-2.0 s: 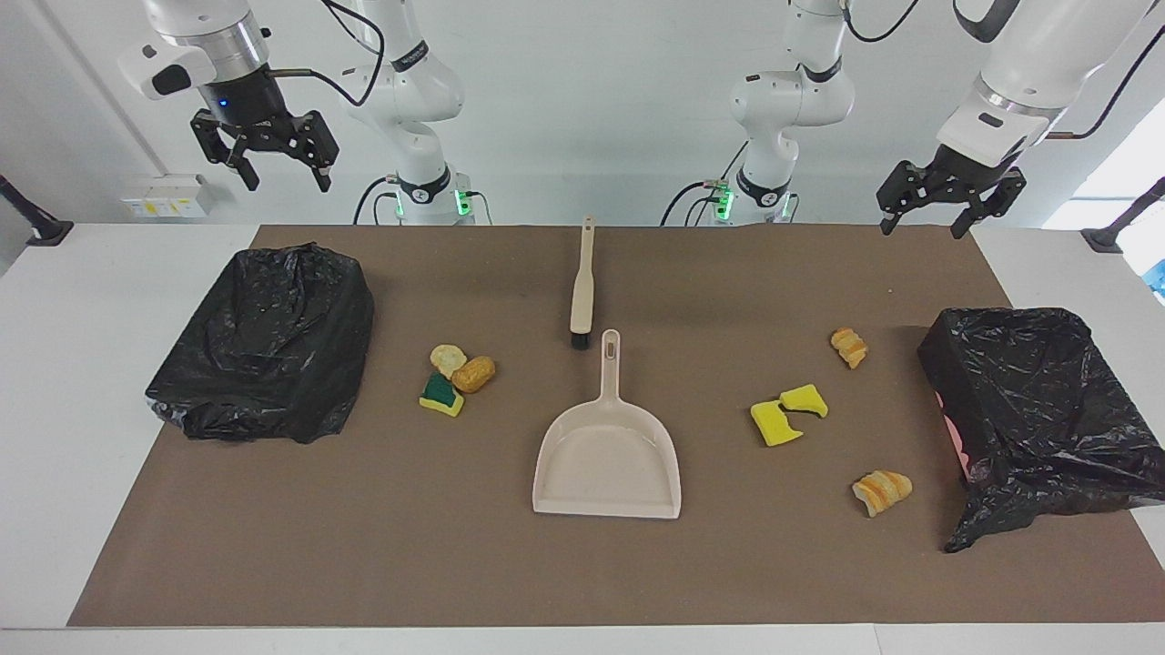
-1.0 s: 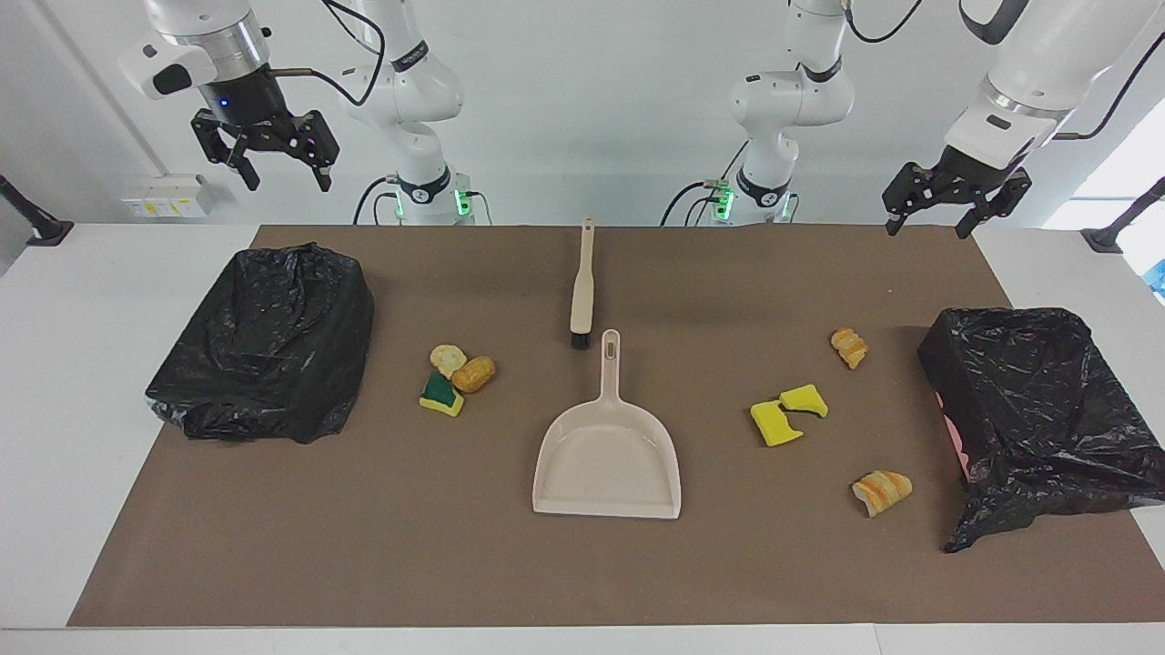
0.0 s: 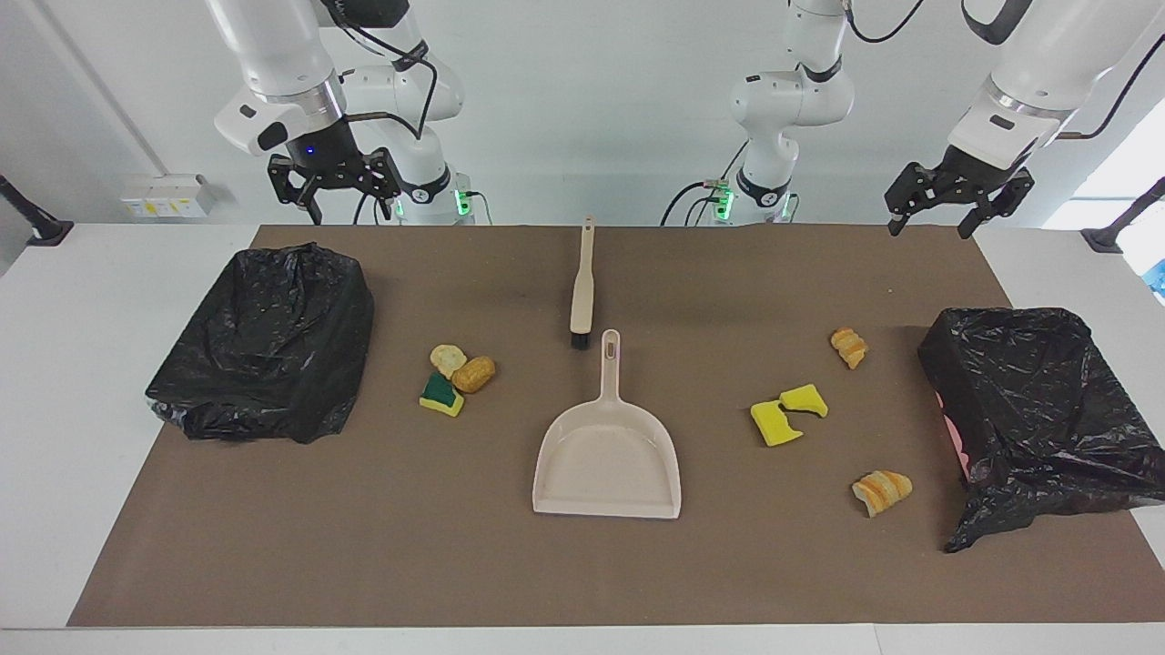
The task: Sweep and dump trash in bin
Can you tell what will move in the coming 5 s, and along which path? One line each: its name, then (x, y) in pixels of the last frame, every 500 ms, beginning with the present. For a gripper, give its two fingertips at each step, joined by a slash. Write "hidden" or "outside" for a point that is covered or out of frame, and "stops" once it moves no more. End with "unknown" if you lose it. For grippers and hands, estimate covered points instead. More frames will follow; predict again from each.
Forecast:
beige dustpan: (606, 448) (606, 448) (606, 448) (606, 448) (606, 448) (606, 448) (609, 448) (622, 454) (594, 453) (536, 412) (506, 354)
beige hand brush: (582, 289) (582, 289) (582, 289) hidden hidden hidden hidden hidden (582, 289) (581, 291) (628, 309)
robot's left gripper: (897, 231)/(962, 233) (898, 231)/(963, 233) (898, 231)/(963, 232) (814, 240)/(875, 251) (728, 254)/(780, 270) (667, 250)/(712, 267) (602, 244)/(643, 261) (564, 240)/(604, 254) (567, 248)/(604, 259) (588, 254)/(600, 256) (626, 266)/(639, 267)
robot's right gripper: (322, 220)/(386, 216) (382, 251)/(444, 245) (470, 312)/(528, 311) (546, 372)/(599, 372) (569, 372)/(620, 370) (576, 370)/(627, 367) (589, 373)/(614, 371) (592, 375)/(609, 372) (538, 378)/(554, 370) (464, 348)/(479, 336) (419, 303)/(431, 289)

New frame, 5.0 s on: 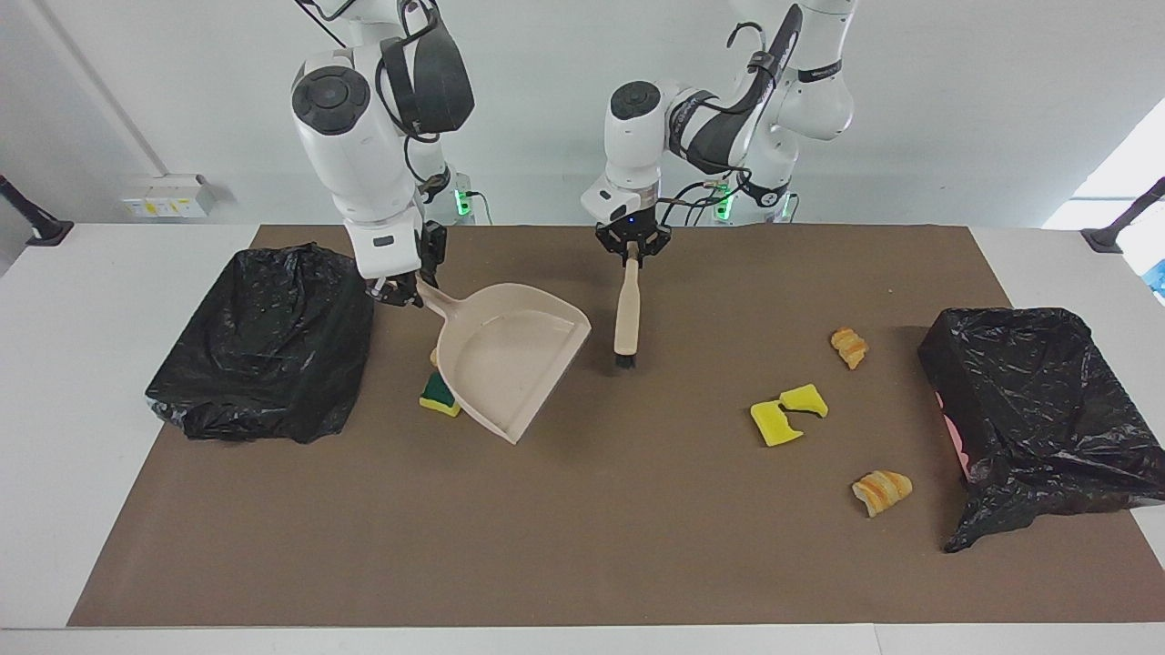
beige dustpan: (506, 353) (534, 345) (579, 345) (596, 351) (616, 357) stops
beige hand brush: (628, 309) (721, 359) (820, 413) (895, 443) (897, 455) (828, 415) (760, 362) (805, 367) (747, 358) (672, 336) (728, 343)
larger yellow sponge piece: (774, 424) (774, 424) (774, 424) (774, 424) (774, 424) (765, 417) (701, 367) (699, 366) (676, 351) (632, 335) (628, 335)
smaller yellow sponge piece: (805, 398) (805, 398) (805, 398) (805, 398) (805, 398) (795, 392) (727, 347) (725, 346) (716, 342) (687, 329) (678, 330)
larger striped croissant piece: (881, 491) (881, 491) (881, 491) (881, 491) (870, 485) (816, 447) (740, 393) (737, 391) (711, 383) (643, 369) (636, 371)
robot's left gripper: (626, 266)/(639, 267) (705, 305)/(720, 305) (806, 356)/(821, 357) (896, 386)/(913, 389) (902, 405)/(918, 409) (834, 362)/(848, 368) (779, 315)/(792, 322) (812, 313)/(826, 317) (743, 312)/(756, 313) (659, 291)/(672, 293) (702, 295)/(715, 294)
robot's right gripper: (419, 303)/(431, 289) (449, 306)/(458, 291) (506, 319)/(512, 305) (522, 328)/(528, 313) (545, 334)/(550, 321) stops

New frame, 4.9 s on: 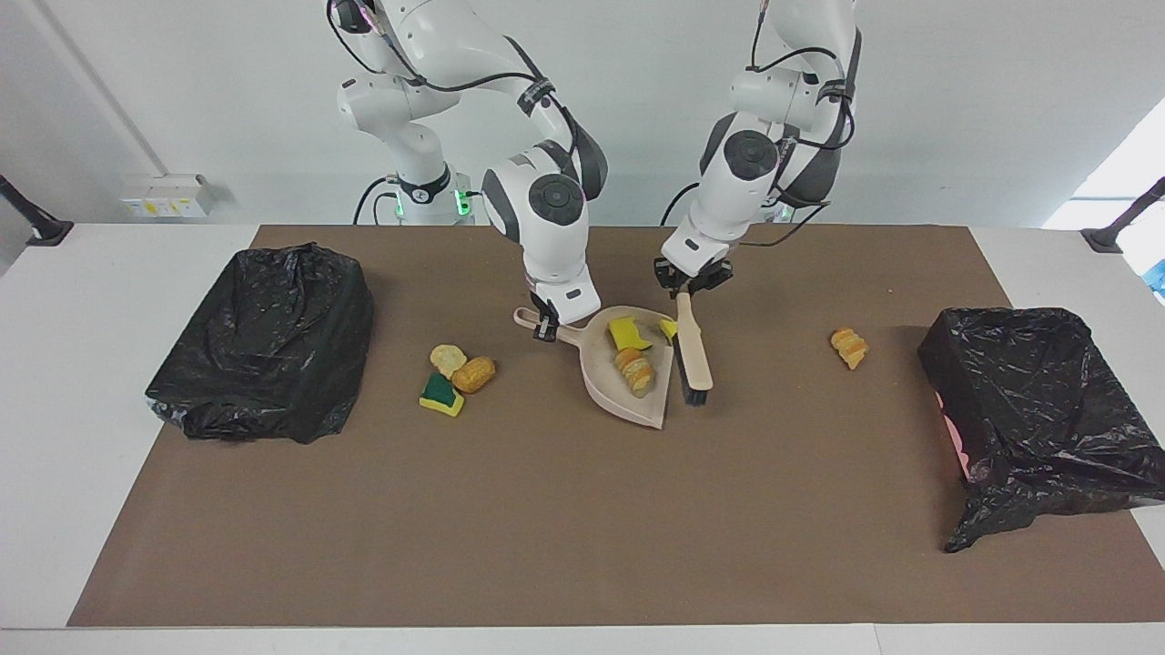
beige dustpan: (619, 360) (619, 360) (618, 360) (617, 360) (617, 360) (617, 360) (617, 360) (617, 360) (600, 357) (535, 334) (420, 319)
beige hand brush: (692, 346) (819, 335) (846, 326) (847, 319) (756, 323) (673, 320) (698, 331) (722, 342) (728, 337) (679, 301) (651, 287)
larger yellow sponge piece: (628, 335) (628, 335) (625, 335) (623, 335) (622, 335) (618, 338) (613, 346) (608, 353) (591, 348) (526, 320) (416, 301)
smaller yellow sponge piece: (677, 329) (679, 331) (677, 330) (675, 329) (670, 329) (643, 329) (633, 329) (624, 329) (611, 326) (551, 300) (444, 281)
larger striped croissant piece: (635, 371) (637, 371) (636, 371) (635, 371) (635, 371) (632, 372) (634, 377) (635, 382) (616, 380) (544, 359) (426, 343)
smaller croissant piece: (848, 348) (848, 348) (848, 348) (832, 349) (751, 353) (684, 345) (667, 342) (652, 339) (638, 338) (580, 320) (473, 303)
robot's left gripper: (674, 297)/(687, 297) (777, 284)/(790, 279) (841, 265)/(853, 257) (809, 278)/(821, 272) (727, 279)/(739, 277) (642, 275)/(655, 275) (637, 271)/(650, 271) (702, 294)/(716, 293) (713, 289)/(727, 288) (665, 259)/(678, 258) (630, 252)/(642, 250)
robot's right gripper: (550, 338)/(555, 325) (550, 342)/(554, 329) (548, 346)/(551, 332) (548, 346)/(551, 332) (548, 346)/(551, 332) (548, 346)/(551, 332) (548, 346)/(551, 332) (548, 346)/(551, 332) (536, 339)/(541, 326) (465, 297)/(475, 284) (351, 266)/(365, 254)

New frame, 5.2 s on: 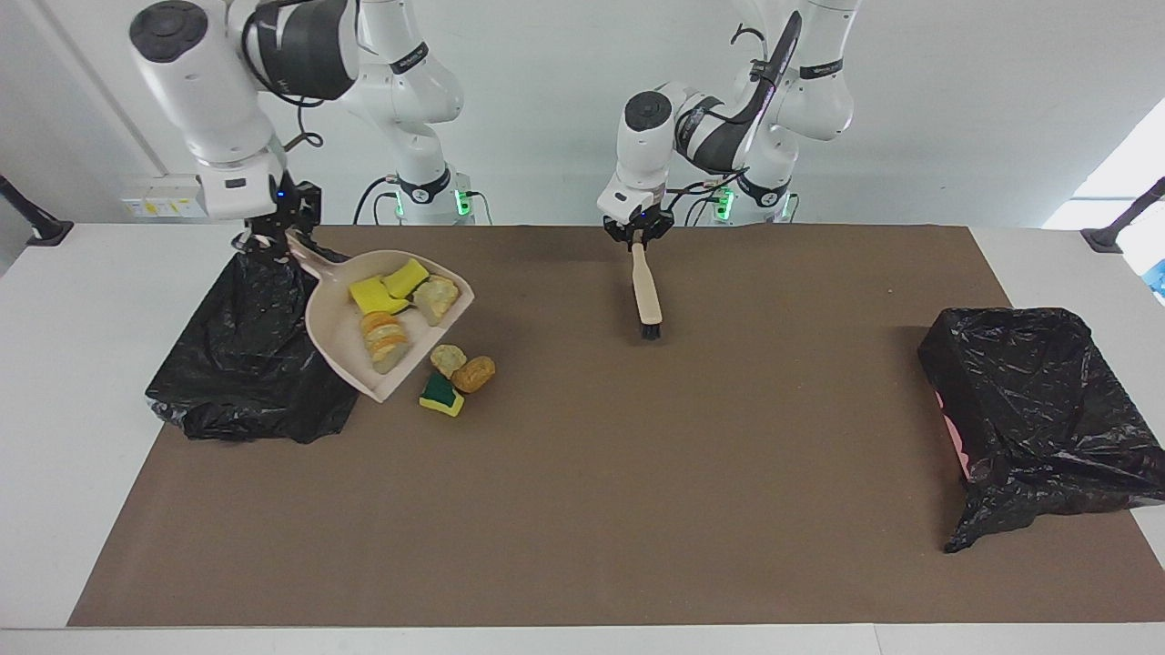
beige dustpan: (379, 315) (260, 278) (217, 279) (217, 286) (218, 288) (200, 290) (211, 290) (273, 300) (370, 333) (507, 374) (601, 407)
larger yellow sponge piece: (377, 297) (258, 263) (214, 263) (226, 274) (269, 290) (269, 313) (267, 333) (264, 340) hidden (264, 340) (264, 340)
smaller yellow sponge piece: (406, 277) (287, 245) (244, 246) (248, 255) (287, 264) (276, 285) (269, 297) hidden hidden (268, 293) (268, 293)
larger striped croissant piece: (384, 338) (269, 301) (231, 303) (269, 313) (319, 311) (320, 310) (320, 309) (320, 309) hidden (320, 309) (320, 309)
smaller croissant piece: (435, 298) (320, 263) (277, 266) (282, 271) (320, 277) (320, 275) (320, 275) (320, 275) hidden (320, 275) (320, 275)
robot's left gripper: (629, 250)/(641, 249) (617, 240)/(629, 239) (607, 245)/(641, 242) (663, 291)/(708, 285) (770, 311)/(820, 308) (855, 301)/(912, 303) (917, 256)/(980, 257) (913, 252)/(976, 253) (912, 252)/(975, 253) (905, 248)/(968, 250) (914, 243)/(976, 245)
robot's right gripper: (305, 266)/(319, 253) (169, 238)/(183, 225) (115, 233)/(129, 220) (125, 246)/(134, 231) (128, 249)/(135, 233) (95, 239)/(105, 223) (110, 214)/(127, 202) (208, 213)/(229, 206) (333, 239)/(354, 236) (487, 288)/(506, 287) (609, 332)/(627, 332)

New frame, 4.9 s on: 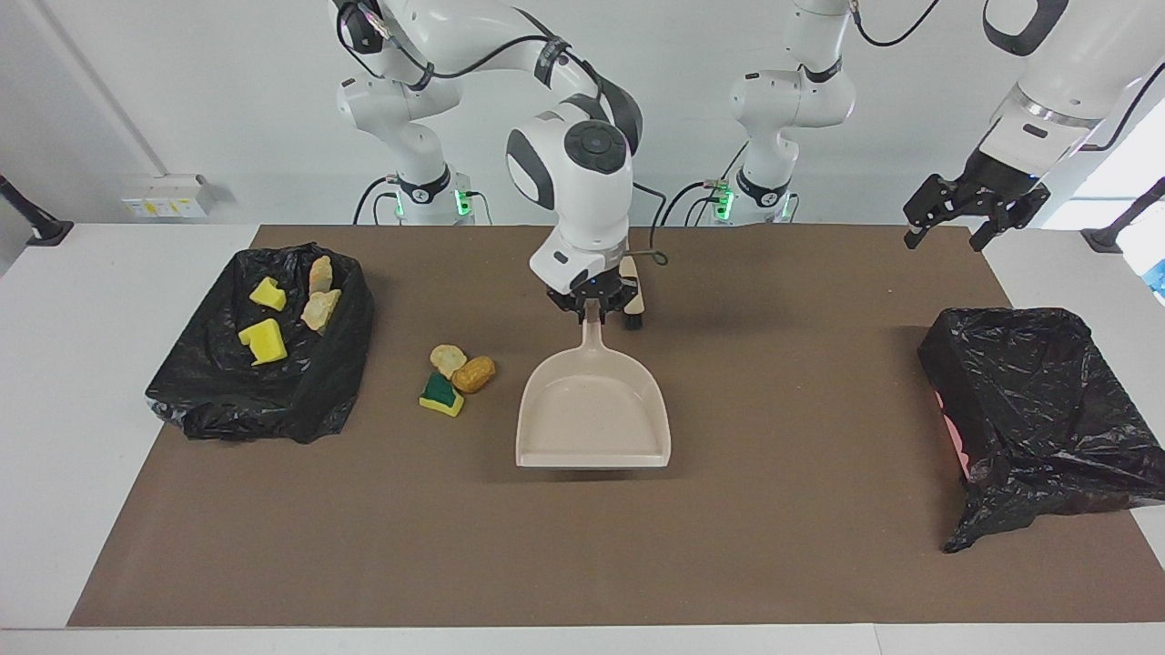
beige dustpan: (593, 402) (622, 418) (638, 428) stops
beige hand brush: (628, 273) hidden hidden (628, 273) (628, 273) (628, 273) (628, 273) (628, 273) (626, 273) (602, 276) (511, 283)
robot's left gripper: (914, 244)/(975, 246) (907, 240)/(969, 243) (915, 230)/(981, 235) (915, 230)/(980, 235) (915, 230)/(980, 235) (914, 230)/(979, 235) (889, 241)/(953, 249) (841, 270)/(904, 281) (836, 294)/(901, 306) (776, 324)/(839, 341) (666, 335)/(720, 349)
robot's right gripper: (583, 320)/(601, 320) (631, 347)/(648, 347) (628, 352)/(652, 353) (597, 345)/(648, 344) (573, 289)/(627, 287) (580, 239)/(628, 235) (599, 226)/(641, 223) (596, 224)/(635, 222) (612, 229)/(624, 228) (600, 232)/(612, 232) (521, 223)/(534, 224)

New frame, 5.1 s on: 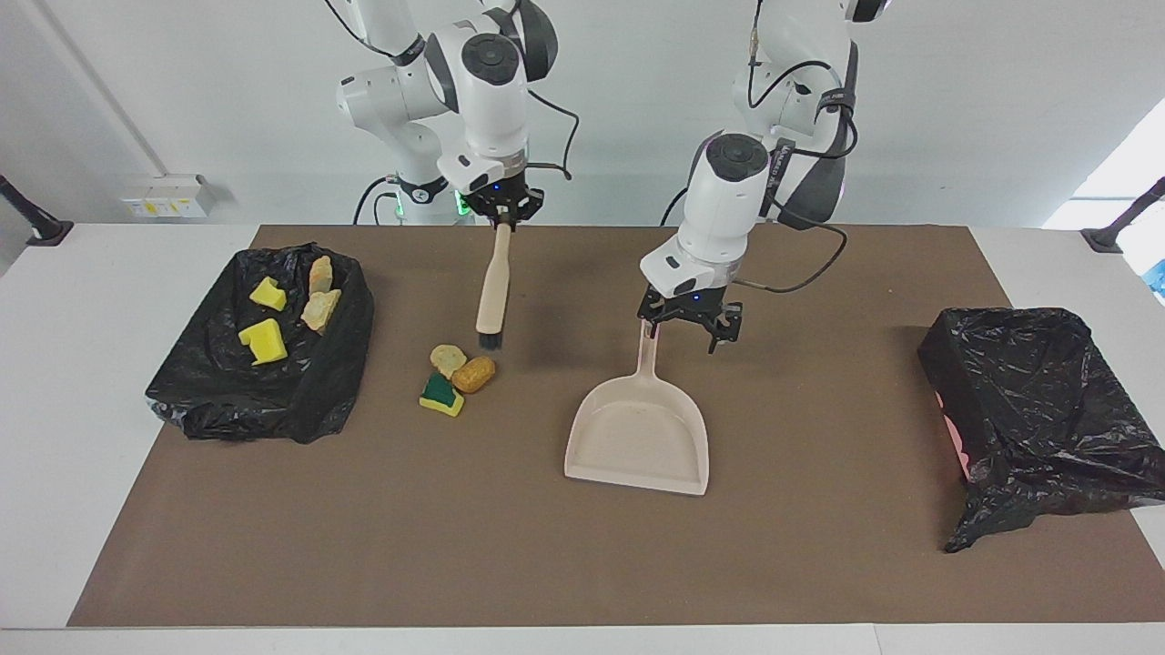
beige dustpan: (637, 428) (637, 428) (637, 428) (630, 428) (633, 415) (622, 383) (614, 367) (615, 368) (621, 374) (639, 389) (697, 387)
beige hand brush: (495, 284) (395, 325) (401, 348) (423, 363) (469, 352) (451, 329) (446, 324) (500, 323) (552, 311) (555, 304) (548, 275)
green and yellow sponge piece: (440, 395) (440, 395) (440, 395) (450, 392) (494, 383) (503, 386) (501, 389) (534, 388) (581, 393) (609, 407) (688, 414)
pale bread chunk: (448, 358) (448, 358) (448, 358) (455, 357) (492, 347) (500, 346) (497, 348) (530, 346) (587, 352) (621, 371) (686, 372)
golden brown bread roll: (473, 373) (473, 373) (473, 373) (480, 372) (519, 358) (530, 353) (530, 353) (571, 353) (627, 367) (652, 390) (718, 394)
robot's left gripper: (656, 336)/(710, 350) (627, 338)/(676, 350) (633, 339)/(676, 349) (646, 345)/(662, 349) (688, 351)/(701, 362) (703, 343)/(708, 357) (691, 337)/(695, 351) (692, 337)/(696, 351) (689, 344)/(693, 358) (708, 366)/(713, 380) (772, 370)/(777, 385)
robot's right gripper: (500, 226)/(514, 228) (384, 269)/(399, 270) (396, 287)/(410, 288) (417, 308)/(430, 309) (475, 294)/(488, 294) (451, 267)/(465, 269) (440, 267)/(453, 269) (492, 269)/(505, 270) (567, 253)/(580, 252) (556, 246)/(569, 245) (539, 214)/(553, 213)

